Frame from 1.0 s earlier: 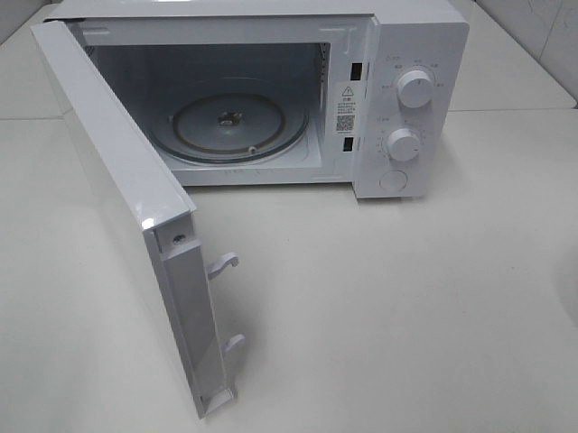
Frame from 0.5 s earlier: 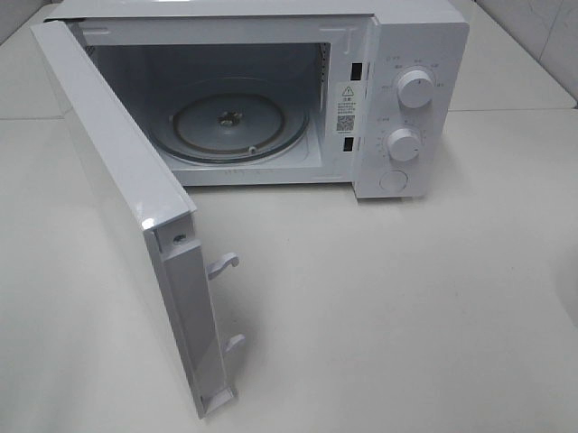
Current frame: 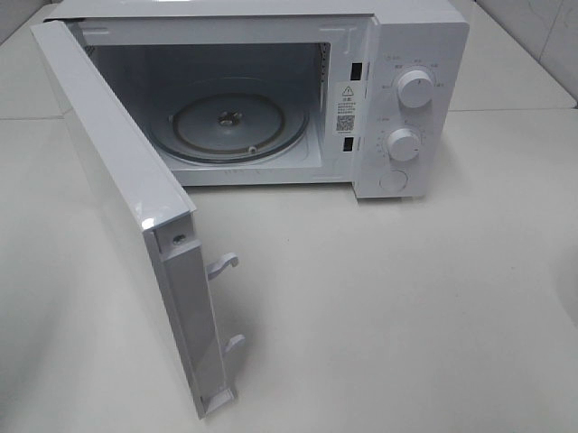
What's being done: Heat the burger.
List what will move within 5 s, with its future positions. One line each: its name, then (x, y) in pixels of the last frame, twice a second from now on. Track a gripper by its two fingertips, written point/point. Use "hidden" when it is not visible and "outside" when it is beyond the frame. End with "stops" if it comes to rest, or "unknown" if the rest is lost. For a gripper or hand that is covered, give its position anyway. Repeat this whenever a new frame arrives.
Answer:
white microwave door: (133, 202) (133, 202) (133, 202) (133, 202) (145, 196) (166, 185) (187, 174) (201, 148) (214, 118) (214, 115) (214, 113)
black robot gripper: outside outside outside (78, 162)/(67, 218) (88, 160)/(81, 215) (105, 157)/(104, 211) (122, 153)/(127, 206) (151, 138)/(164, 186) (183, 119)/(205, 163) (212, 110)/(241, 149) (258, 110)/(288, 151)

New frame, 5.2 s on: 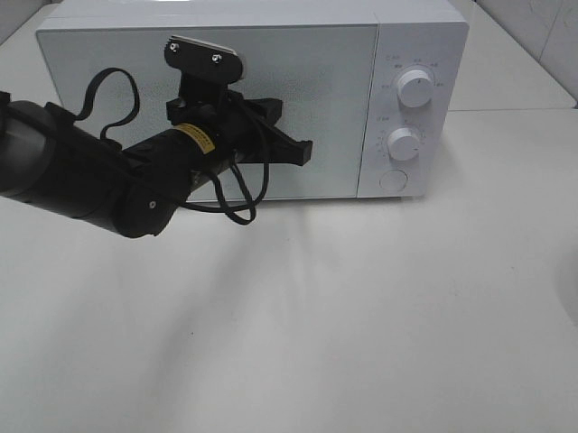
black robot gripper: (281, 108)/(311, 151) (299, 82)/(336, 129) (341, 88)/(379, 135) (335, 150)/(377, 202) (286, 230)/(274, 292) (178, 183)/(170, 253) outside outside outside outside outside

